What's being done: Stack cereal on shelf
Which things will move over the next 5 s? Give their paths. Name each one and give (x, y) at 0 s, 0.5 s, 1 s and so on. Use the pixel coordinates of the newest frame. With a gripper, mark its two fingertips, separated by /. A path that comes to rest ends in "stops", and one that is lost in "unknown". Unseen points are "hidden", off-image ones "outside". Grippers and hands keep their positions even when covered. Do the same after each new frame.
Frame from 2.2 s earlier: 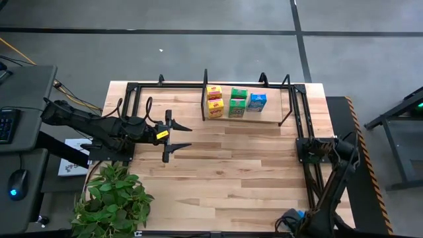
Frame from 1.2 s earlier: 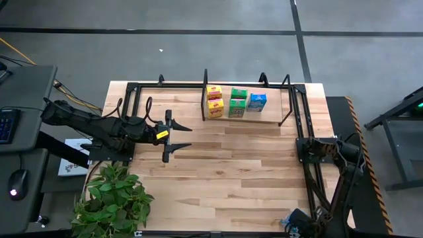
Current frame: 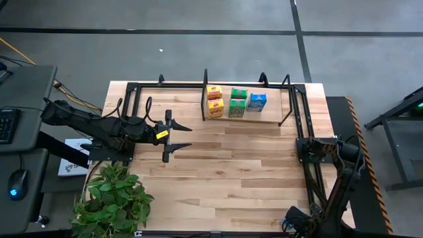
blue cereal box: (291, 222) (291, 222) (291, 221) (292, 220) (292, 218) (293, 216) (293, 215) (293, 214) (291, 214) stops
robot's right gripper: (300, 225)/(300, 224) (304, 227)/(304, 227) (300, 223)/(300, 223) (302, 214)/(302, 214) (298, 206)/(298, 206) (294, 202)/(294, 202) (290, 205)/(290, 205) (297, 211)/(300, 209) (290, 221)/(304, 214) (291, 220)/(304, 211) (287, 220)/(298, 211)

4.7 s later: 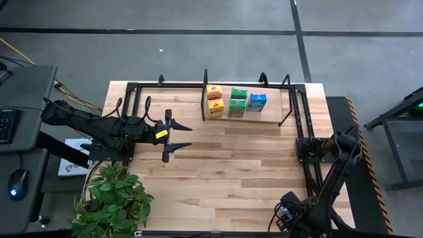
blue cereal box: (290, 214) (288, 214) (288, 214) hidden hidden (233, 163) hidden (258, 116) (258, 113) stops
robot's right gripper: (289, 219)/(302, 211) (286, 220)/(297, 211) (286, 219)/(295, 210) (288, 218)/(293, 213) (255, 202)/(259, 196) (240, 144)/(244, 138) (251, 128)/(253, 121) (256, 121)/(257, 114) (254, 120)/(256, 114) (255, 117)/(257, 111) (253, 117)/(254, 111)

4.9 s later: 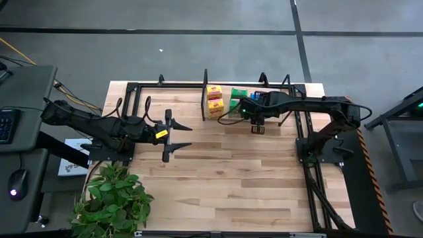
robot's right gripper: (254, 117)/(254, 111) (255, 116)/(256, 110) (255, 119)/(255, 112) (253, 119)/(254, 113) (254, 119)/(255, 111) (254, 118)/(255, 109) (255, 118)/(256, 109) (256, 117)/(257, 108) (252, 112)/(253, 102) (257, 113)/(258, 104) (259, 111)/(260, 102)

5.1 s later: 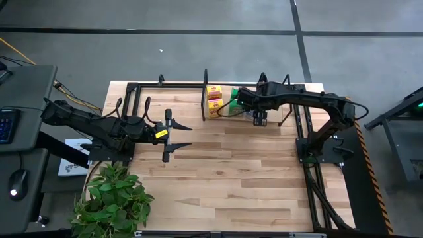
robot's left gripper: (193, 130)/(192, 143) (193, 130)/(192, 143) (193, 130)/(192, 143) (193, 130)/(192, 143) (193, 130)/(192, 143) (187, 118)/(189, 130) (182, 127)/(182, 129) (175, 137)/(175, 137) (166, 139)/(166, 139) (167, 144)/(167, 144) (168, 143)/(168, 143)
robot's right gripper: (258, 110)/(259, 101) (256, 110)/(259, 101) (256, 117)/(258, 112) (255, 124)/(255, 124) (257, 117)/(257, 117) (259, 120)/(259, 120) (261, 123)/(261, 123) (262, 127)/(262, 127) (263, 136)/(263, 136) (259, 134)/(259, 134) (260, 139)/(260, 139)

